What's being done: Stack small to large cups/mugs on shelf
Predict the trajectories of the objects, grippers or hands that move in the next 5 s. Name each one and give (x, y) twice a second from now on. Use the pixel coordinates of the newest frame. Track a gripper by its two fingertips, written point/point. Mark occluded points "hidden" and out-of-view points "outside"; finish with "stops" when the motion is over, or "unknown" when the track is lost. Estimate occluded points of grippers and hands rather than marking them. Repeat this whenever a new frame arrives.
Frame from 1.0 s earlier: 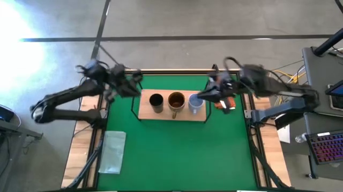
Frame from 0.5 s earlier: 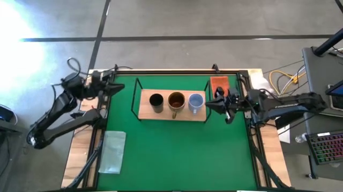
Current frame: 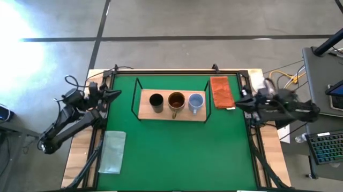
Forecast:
robot's left gripper: (125, 92)/(125, 92) (128, 93)/(128, 93) (133, 98)/(133, 99) (132, 109)/(132, 110) (133, 119)/(133, 120) (134, 121)/(134, 122) (136, 123)/(136, 124) stops
robot's right gripper: (232, 104)/(231, 104) (234, 107)/(233, 107) (232, 107)/(231, 106) (234, 102)/(233, 102) (231, 108)/(231, 108) (230, 114)/(229, 114) (225, 117)/(224, 116) (219, 121)/(218, 121) stops

